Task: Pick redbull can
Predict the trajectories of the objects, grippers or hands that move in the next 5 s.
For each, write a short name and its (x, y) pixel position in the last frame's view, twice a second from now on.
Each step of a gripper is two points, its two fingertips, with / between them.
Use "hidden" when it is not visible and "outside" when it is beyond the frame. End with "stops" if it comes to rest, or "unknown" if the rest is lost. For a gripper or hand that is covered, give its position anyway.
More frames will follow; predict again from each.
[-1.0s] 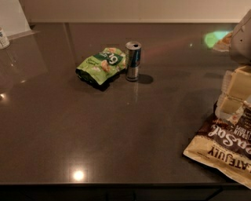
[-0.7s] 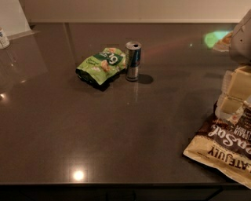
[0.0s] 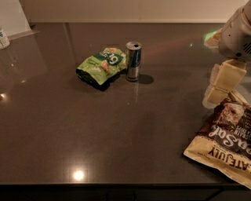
Red Bull can: (133, 61) (133, 61) (133, 61) (133, 61) (133, 61) (133, 61) (133, 61) (133, 61) (134, 60) (140, 52) (147, 45)
robot gripper: (207, 106)/(206, 43) (191, 93)/(196, 39) (175, 80)/(186, 34) (160, 74)/(172, 32) (147, 70)/(159, 32) (136, 67)/(149, 32) (128, 67)/(141, 34) (126, 63)/(132, 42) (127, 56)/(129, 44) (132, 48)/(136, 35) (140, 41)/(144, 26)

